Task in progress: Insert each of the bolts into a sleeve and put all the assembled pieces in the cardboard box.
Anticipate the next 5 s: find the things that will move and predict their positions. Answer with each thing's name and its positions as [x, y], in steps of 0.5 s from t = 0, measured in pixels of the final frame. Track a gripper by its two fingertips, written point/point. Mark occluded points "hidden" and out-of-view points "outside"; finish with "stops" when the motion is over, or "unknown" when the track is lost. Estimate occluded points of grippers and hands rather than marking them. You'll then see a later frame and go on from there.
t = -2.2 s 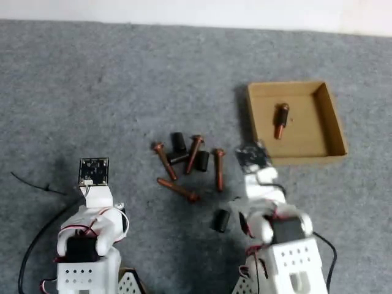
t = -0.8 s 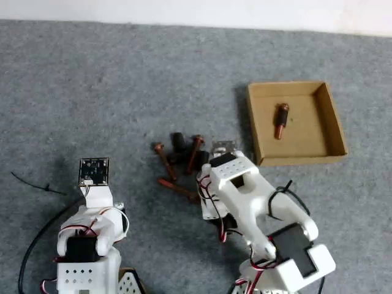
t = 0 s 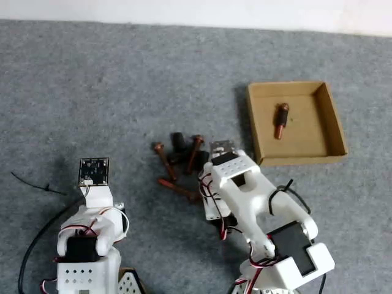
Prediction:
black sleeve: [222, 221] hidden [236, 166] [240, 159] [244, 152] stops
right gripper: [216, 220]/[230, 221] [230, 181]/[244, 179] [228, 165]/[244, 165] [232, 156]/[248, 158] [236, 147]/[252, 150] stops

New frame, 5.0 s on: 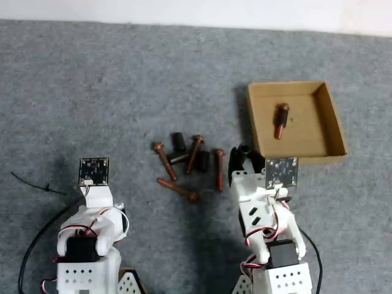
left gripper: [105, 213]/[110, 213] [105, 213]/[110, 213] [105, 213]/[110, 213] [105, 213]/[110, 213] [105, 213]/[110, 213] [105, 213]/[110, 213] [105, 213]/[110, 213] [105, 213]/[110, 213] [105, 212]/[110, 212] [98, 201]/[103, 201] [84, 170]/[90, 169]

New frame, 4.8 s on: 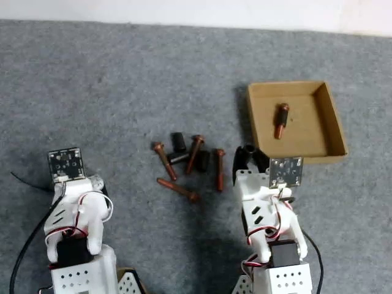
copper bolt: [165, 160] [165, 160] [165, 160] [165, 160] [165, 160] [165, 160] [165, 160] [165, 160] [161, 163] [157, 165] [155, 164]
left gripper: [80, 170]/[85, 169] [91, 170]/[96, 170] [134, 161]/[139, 162] [150, 158]/[164, 156] [151, 159]/[170, 156] [151, 157]/[171, 152] [152, 156]/[171, 152] [153, 156]/[172, 152] [151, 160]/[167, 155] [150, 162]/[163, 160] [149, 159]/[160, 158]

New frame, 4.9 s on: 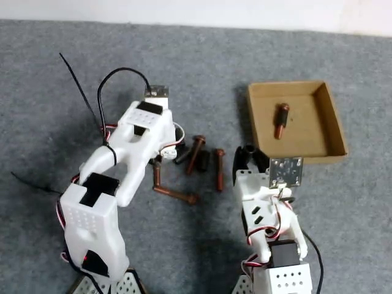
black sleeve: [249, 152] [249, 152] [250, 150] [232, 151] [199, 158] [193, 161] [192, 163] [192, 163] [193, 164] [197, 164] [206, 161]
copper bolt: [157, 166] [145, 155] [132, 147] [124, 138] [149, 133] [183, 145] [183, 146] [183, 150] [188, 157] [196, 160] [206, 155]
left gripper: [151, 162]/[162, 160] [139, 149]/[150, 149] [126, 144]/[138, 145] [119, 141]/[131, 144] [144, 136]/[157, 139] [177, 147]/[194, 149] [177, 149]/[193, 150] [177, 152]/[192, 153] [175, 153]/[202, 162] [162, 146]/[198, 162] [141, 137]/[162, 145]
right gripper: [241, 148]/[256, 149] [241, 147]/[256, 149] [242, 145]/[257, 147] [223, 148]/[239, 147] [190, 159]/[206, 152] [184, 164]/[199, 157] [183, 165]/[198, 160] [183, 165]/[198, 161] [184, 165]/[200, 160] [188, 165]/[205, 159] [198, 159]/[214, 154]

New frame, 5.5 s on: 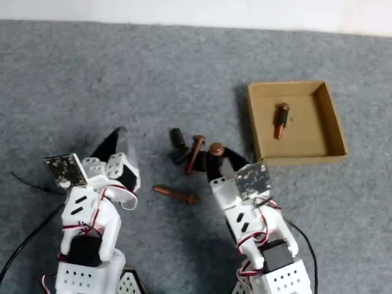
black sleeve: [215, 157] hidden hidden hidden hidden [296, 140] stops
copper bolt: [216, 151] [242, 149] [267, 147] [292, 145] stops
copper bolt: [219, 169] [219, 169] [219, 169] [219, 169] [219, 169] [219, 169] hidden hidden hidden hidden [232, 171]
left gripper: [120, 128]/[126, 129] [117, 131]/[122, 131] [114, 134]/[119, 134] [111, 137]/[115, 137] stops
right gripper: [208, 154]/[224, 149] [234, 149]/[250, 148] [261, 144]/[277, 147] [288, 139]/[303, 146] [284, 135]/[306, 142] [236, 140]/[260, 137] [208, 159]/[230, 154] [197, 167]/[215, 163] [200, 165]/[217, 162] [197, 164]/[214, 161] [206, 162]/[221, 160]

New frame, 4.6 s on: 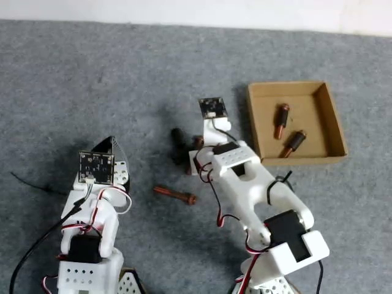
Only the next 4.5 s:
black sleeve: hidden hidden hidden [228, 138] [243, 135] [260, 132] [270, 131] stops
left gripper: [111, 137]/[115, 137] [111, 137]/[115, 137] [126, 142]/[130, 143] [143, 150]/[148, 151] [158, 171]/[162, 174] [173, 195]/[175, 202] [170, 189]/[174, 202] stops
right gripper: [197, 164]/[214, 161] [209, 161]/[223, 160] [215, 152]/[230, 151] [220, 140]/[236, 139] [235, 133]/[251, 134] [252, 128]/[268, 130] [262, 127]/[278, 130] stops

